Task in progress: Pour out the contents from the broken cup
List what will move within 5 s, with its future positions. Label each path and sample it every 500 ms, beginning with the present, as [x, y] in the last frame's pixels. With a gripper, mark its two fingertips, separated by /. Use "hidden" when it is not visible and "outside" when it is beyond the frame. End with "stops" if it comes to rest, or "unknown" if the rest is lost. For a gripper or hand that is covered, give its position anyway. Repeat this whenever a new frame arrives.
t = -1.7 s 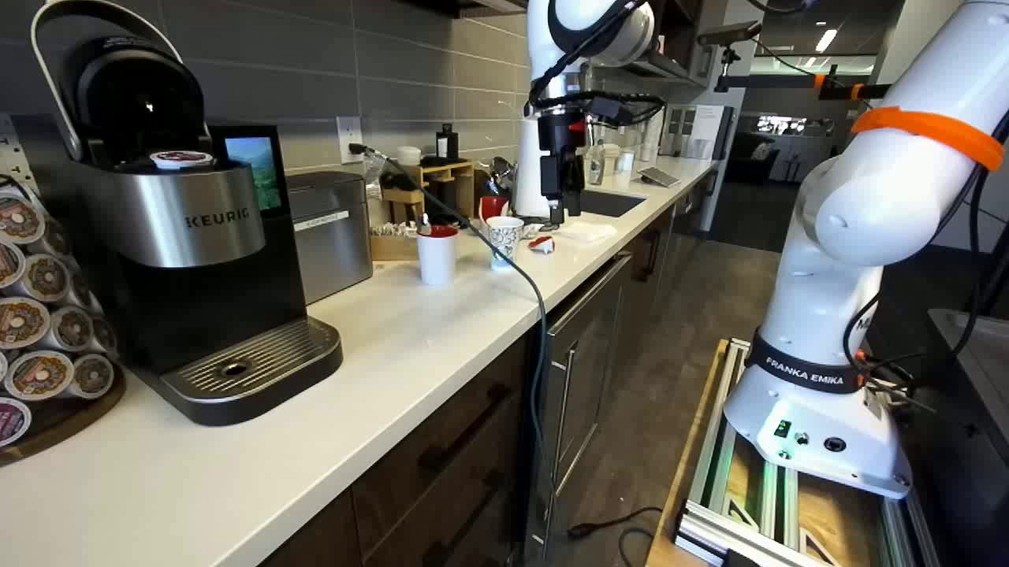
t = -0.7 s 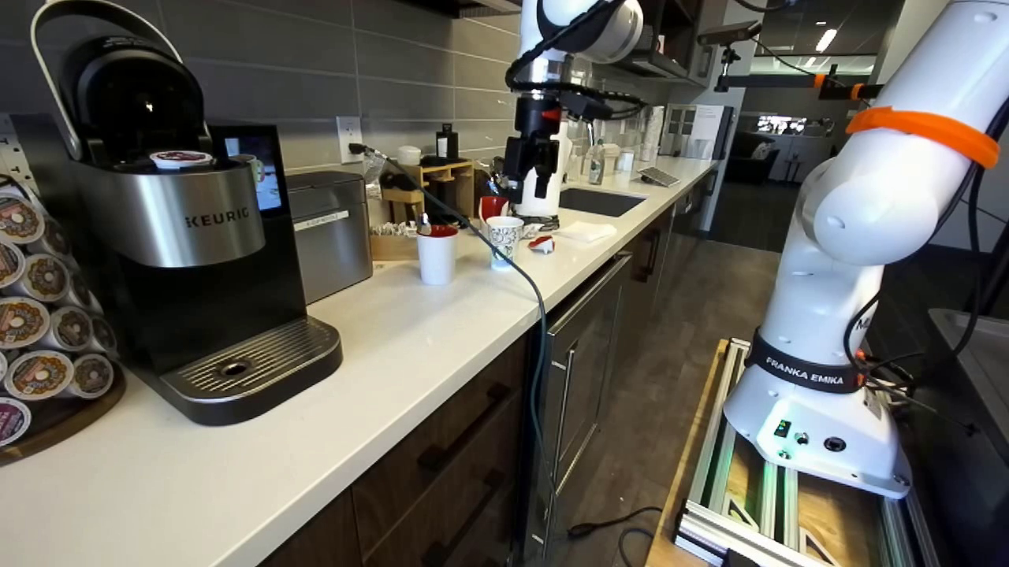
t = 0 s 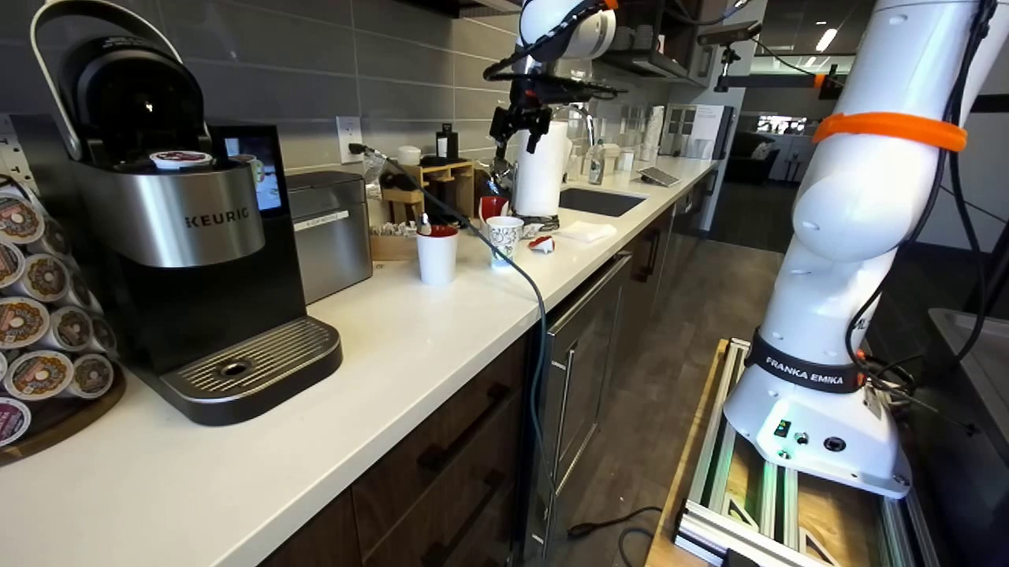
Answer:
gripper: [529, 152]/[501, 158] [531, 154]/[500, 158] [539, 166]/[506, 166] [536, 176]/[506, 180] [533, 176]/[505, 180] [527, 183]/[501, 189] [525, 197]/[500, 203] [522, 206]/[505, 208] [511, 208]/[499, 208] stops

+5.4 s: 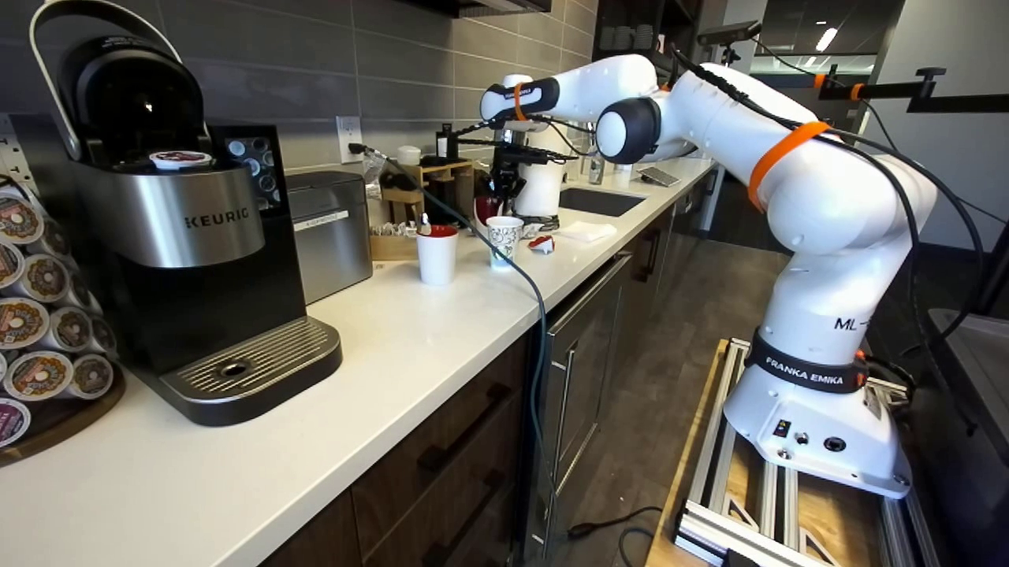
broken white cup with red interior: [489, 214] [489, 211] [491, 194] [489, 185] [484, 183] [496, 190] [504, 194] [512, 195] [515, 190] [531, 184] [544, 177]
gripper: [505, 211]/[497, 211] [503, 208]/[500, 208] [506, 179]/[504, 179] [502, 179]/[499, 180] [495, 171]/[493, 172] [506, 177]/[504, 178] [520, 187]/[518, 188] [523, 180]/[521, 181] [520, 173]/[518, 176] [533, 161]/[532, 164] [542, 153]/[542, 156]

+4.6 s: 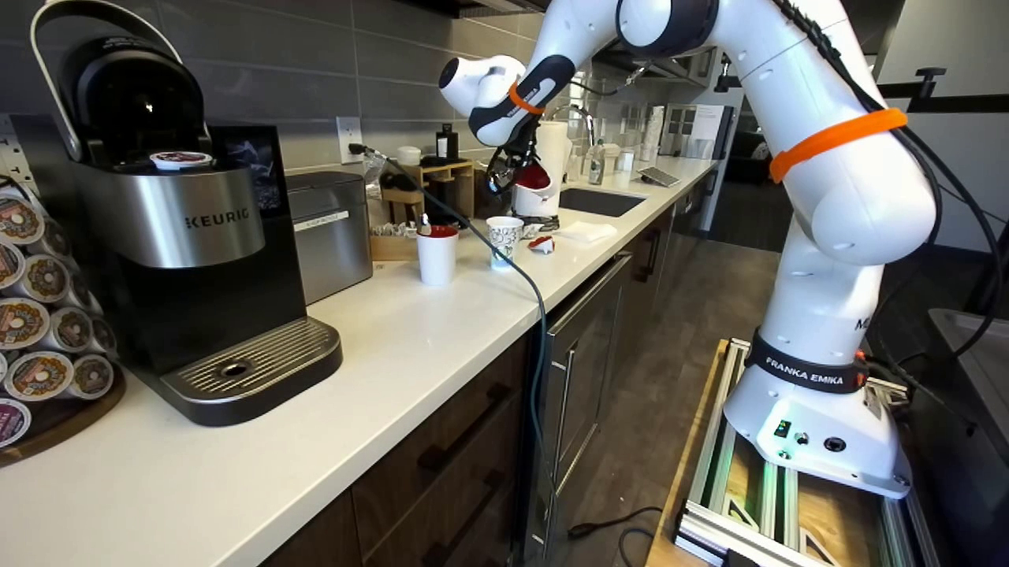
broken white cup with red interior: [536, 183] [546, 175] [545, 174] [542, 173] [539, 172] [543, 167] [540, 162] [532, 167] [523, 177] [514, 187] [496, 189]
gripper: [537, 159]/[536, 162] [542, 152]/[542, 155] [536, 147]/[536, 150] [526, 146]/[527, 149] [529, 152]/[530, 156] [533, 152]/[534, 155] [528, 144]/[529, 147] [529, 146]/[529, 150] [530, 159]/[529, 162] [524, 171]/[522, 173] [512, 182]/[510, 183]

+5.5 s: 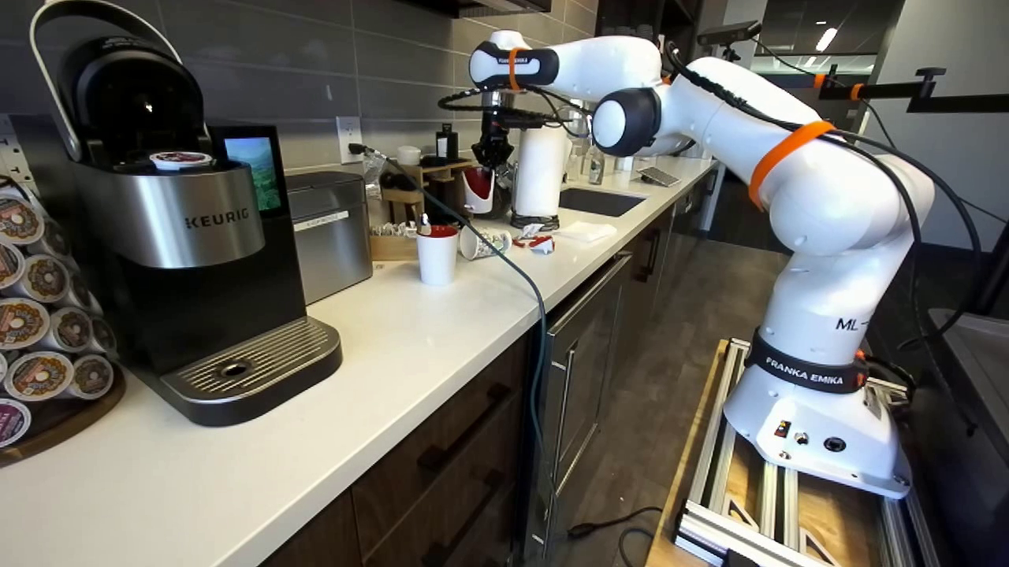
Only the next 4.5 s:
broken white cup with red interior: [478, 189] [477, 188] [487, 200] [487, 210] stops
gripper: [493, 180]/[490, 180] [489, 177]/[486, 177] [501, 193]/[499, 193] [501, 204]/[499, 204] [502, 205]/[494, 206] [512, 186]/[490, 185] [523, 161]/[505, 156] [526, 156]/[511, 149] [543, 144]/[528, 137] [572, 129]/[559, 121]

